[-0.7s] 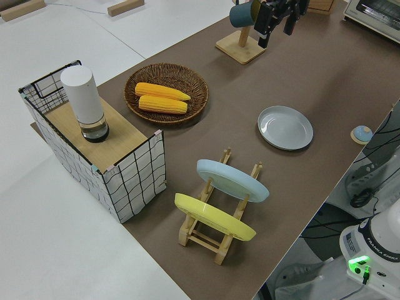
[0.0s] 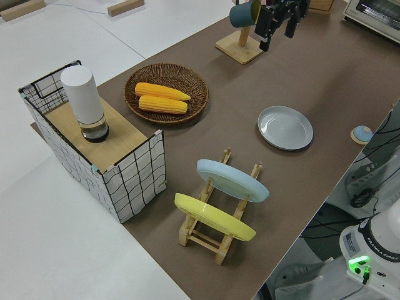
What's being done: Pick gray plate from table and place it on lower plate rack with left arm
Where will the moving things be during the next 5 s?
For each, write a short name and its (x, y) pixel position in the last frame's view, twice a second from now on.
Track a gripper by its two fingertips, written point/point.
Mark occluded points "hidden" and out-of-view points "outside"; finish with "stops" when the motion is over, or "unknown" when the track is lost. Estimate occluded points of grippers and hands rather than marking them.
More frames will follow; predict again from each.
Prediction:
black robot gripper: (264, 49)/(289, 36) (266, 63)/(291, 49) (269, 78)/(292, 62) (268, 97)/(290, 80) (265, 119)/(286, 103) (265, 134)/(285, 117) (265, 143)/(285, 127) (266, 147)/(284, 131) (267, 149)/(282, 135) (269, 144)/(277, 135) (270, 135)/(274, 130)

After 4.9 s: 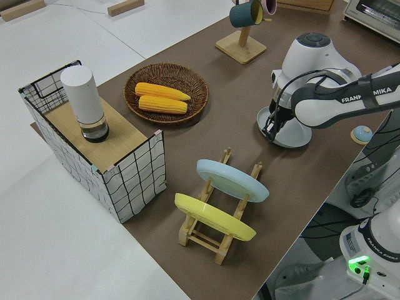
gray plate: (284, 127) (285, 110) (285, 93) (281, 87) (268, 102) (257, 118) (252, 134) (248, 147) (246, 153) stops
black robot gripper: (270, 140)/(274, 136) (270, 120)/(274, 116) (270, 100)/(274, 96) (267, 89)/(271, 85) (255, 96)/(259, 92) (246, 105)/(250, 102) (241, 119)/(245, 117) (237, 131)/(242, 129) (235, 135)/(242, 135) (237, 124)/(248, 125) (238, 112)/(255, 115)

